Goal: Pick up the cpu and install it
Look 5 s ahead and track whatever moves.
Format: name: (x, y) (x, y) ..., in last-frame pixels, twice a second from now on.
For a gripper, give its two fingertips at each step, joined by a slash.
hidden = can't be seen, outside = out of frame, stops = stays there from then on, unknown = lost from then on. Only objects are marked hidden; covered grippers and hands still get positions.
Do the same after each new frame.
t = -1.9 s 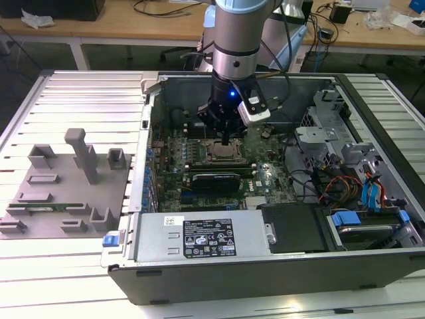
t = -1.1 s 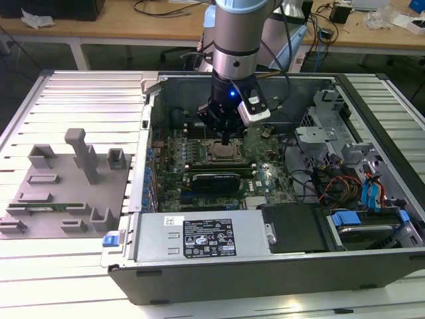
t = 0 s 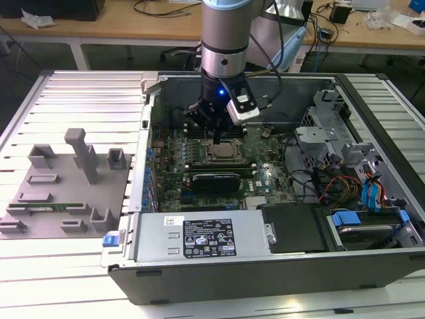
gripper: (217, 143)/(216, 143) (211, 143)/(211, 143) (202, 144)/(202, 144) (201, 143)/(201, 143) (201, 140)/(201, 140) (201, 138)/(201, 138) (200, 137)/(200, 137) (198, 136)/(198, 136) (198, 130)/(197, 130) (197, 124)/(197, 124) (199, 123)/(199, 123)

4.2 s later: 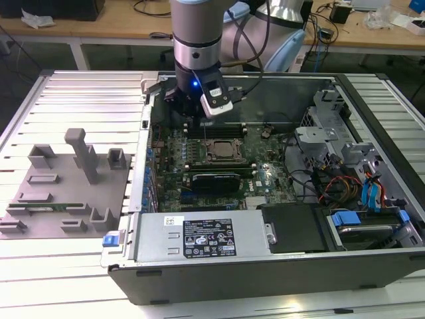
metal CPU socket locking lever: (205, 132) (209, 133) (213, 133) (217, 133) stops
gripper: (197, 126)/(197, 126) (197, 123)/(197, 123) (206, 123)/(206, 123) (211, 124)/(211, 124) (212, 125)/(211, 125) (213, 128)/(213, 128) (217, 131)/(217, 131) (219, 132)/(218, 132) stops

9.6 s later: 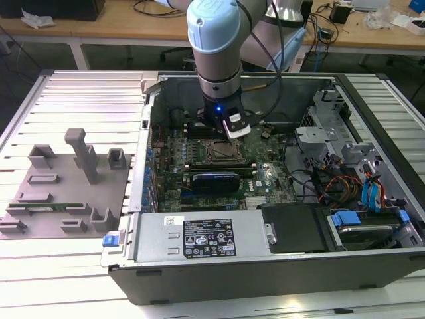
gripper: (227, 138)/(227, 138) (228, 138)/(228, 138) (229, 138)/(229, 138) (229, 138)/(229, 138) (229, 137)/(229, 137) (229, 135)/(229, 135) (230, 139)/(230, 139) (231, 146)/(231, 146) (232, 149)/(232, 149) (229, 149)/(228, 149) (226, 150)/(226, 150)

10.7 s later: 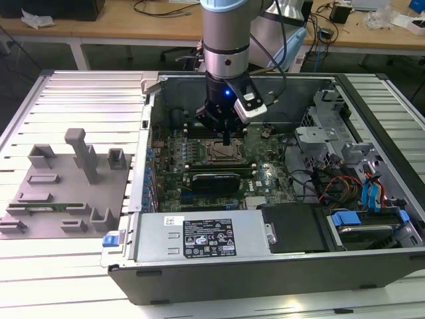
gripper: (227, 144)/(226, 144) (227, 145)/(227, 145) (227, 148)/(227, 148) (226, 151)/(226, 151) (230, 152)/(229, 152) (230, 155)/(230, 155) stops

